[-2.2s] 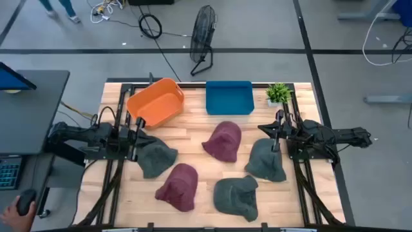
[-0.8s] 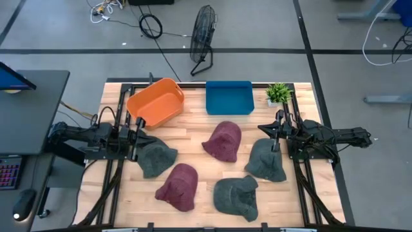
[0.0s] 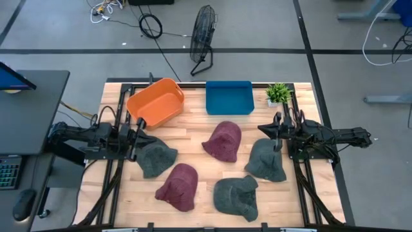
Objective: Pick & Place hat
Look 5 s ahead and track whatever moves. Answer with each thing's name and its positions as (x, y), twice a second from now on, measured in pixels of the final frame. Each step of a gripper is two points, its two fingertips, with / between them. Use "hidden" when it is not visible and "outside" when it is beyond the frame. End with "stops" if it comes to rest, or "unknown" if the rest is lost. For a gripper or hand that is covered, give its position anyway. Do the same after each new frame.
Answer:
robot's left gripper: (155, 141)/(155, 141) (151, 137)/(151, 137) (149, 129)/(149, 129) (143, 115)/(143, 116) (154, 114)/(153, 118) (155, 112)/(154, 117) (155, 111)/(155, 116) (155, 110)/(154, 116) (155, 110)/(155, 115) (155, 110)/(155, 115) (161, 112)/(161, 118)
robot's right gripper: (258, 127)/(258, 127) (258, 125)/(258, 125) (265, 119)/(265, 118) (278, 106)/(278, 104) (269, 125)/(268, 121) (268, 145)/(269, 139) (265, 165)/(264, 160) (267, 165)/(266, 159) (265, 173)/(263, 167) (259, 177)/(258, 170) (254, 176)/(252, 170)

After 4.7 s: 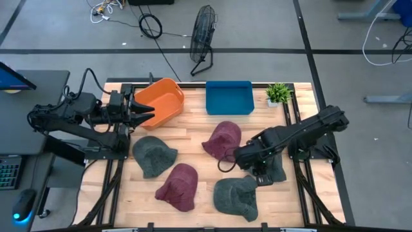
robot's left gripper: (155, 110)/(155, 115) (163, 113)/(163, 119) (162, 112)/(162, 117) (162, 112)/(162, 117) (162, 112)/(162, 117) (162, 108)/(162, 113) stops
robot's right gripper: (256, 175)/(255, 168) (253, 177)/(251, 170) (244, 178)/(242, 171) (255, 172)/(252, 165) (261, 147)/(259, 139) (261, 156)/(259, 148) (258, 163)/(255, 155) (267, 161)/(265, 154) (263, 161)/(262, 154) (260, 162)/(259, 155) (261, 159)/(261, 159)

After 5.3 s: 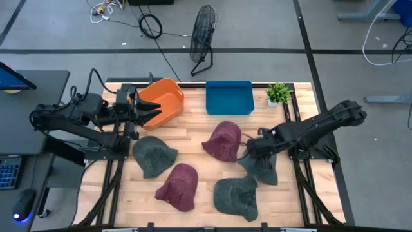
gray cap: (259, 162) (245, 132) (236, 92) (231, 91) (233, 92) (234, 93) (234, 95) stops
robot's right gripper: (257, 154)/(257, 154) (245, 120)/(245, 120) (239, 85)/(239, 85) (231, 85)/(231, 85) (233, 88)/(233, 88) (233, 89)/(233, 89) (231, 93)/(235, 92) (230, 88)/(236, 84) (240, 111)/(243, 104) (247, 149)/(245, 140) (249, 184)/(244, 175)

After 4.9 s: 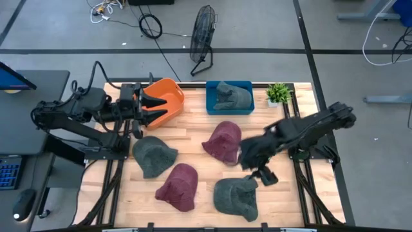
gray cap: (236, 197) (236, 197) (236, 197) (235, 198) (236, 201) (238, 165) (237, 117) (238, 75) (229, 87) (230, 92) (232, 94)
robot's left gripper: (167, 102)/(167, 111) (167, 107)/(166, 115) (165, 116)/(164, 125) (165, 118)/(163, 127) (165, 117)/(163, 126) (163, 113)/(161, 123) (163, 111)/(161, 121) stops
robot's right gripper: (249, 179)/(244, 170) (242, 192)/(236, 182) (237, 193)/(232, 184) (234, 191)/(232, 187) (236, 188)/(236, 188) (249, 161)/(249, 161) (252, 98)/(252, 98) (252, 82)/(252, 82) (239, 90)/(239, 90) (236, 94)/(236, 94) (234, 93)/(236, 94)

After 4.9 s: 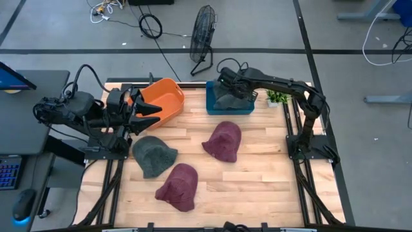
gray cap: (154, 156) (154, 156) (154, 156) (154, 156) (154, 156) (154, 156) (156, 157) (161, 158) (174, 141) (187, 137) (198, 139)
robot's left gripper: (162, 110)/(159, 119) (162, 108)/(160, 117) (165, 109)/(164, 118) (176, 124)/(177, 131) (151, 141)/(157, 145) (145, 149)/(151, 153) (146, 156)/(150, 158) (150, 157)/(150, 157) (163, 139)/(163, 139) (174, 134)/(174, 134) (190, 135)/(190, 135)
robot's right gripper: (235, 92)/(236, 93) (234, 86)/(237, 87) (236, 71)/(240, 70) (238, 92)/(241, 88) (237, 113)/(238, 106) (237, 115)/(239, 108) (238, 117)/(240, 110) (233, 119)/(235, 111) (220, 123)/(219, 114) (191, 132)/(191, 123) (192, 136)/(193, 127)

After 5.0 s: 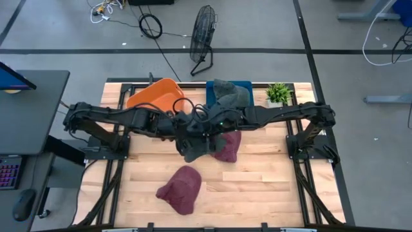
gray cap: (198, 139) (202, 138) (206, 137) (218, 107) (225, 95) stops
robot's left gripper: (190, 135)/(190, 135) (190, 137)/(190, 138) (187, 133)/(191, 138) (186, 116)/(189, 122) (185, 109)/(187, 115) (185, 108)/(187, 113) (185, 108)/(187, 113) (184, 109)/(186, 114) (175, 120)/(176, 125) (169, 139)/(170, 145) (171, 166)/(172, 176)
robot's right gripper: (192, 136)/(193, 127) (196, 132)/(196, 128) (204, 128)/(204, 128) (225, 104)/(226, 104) (243, 74)/(244, 74) (237, 82)/(237, 82) (233, 90)/(234, 90) (231, 90)/(236, 90) (232, 80)/(238, 79) (230, 99)/(235, 95) (231, 130)/(235, 123)

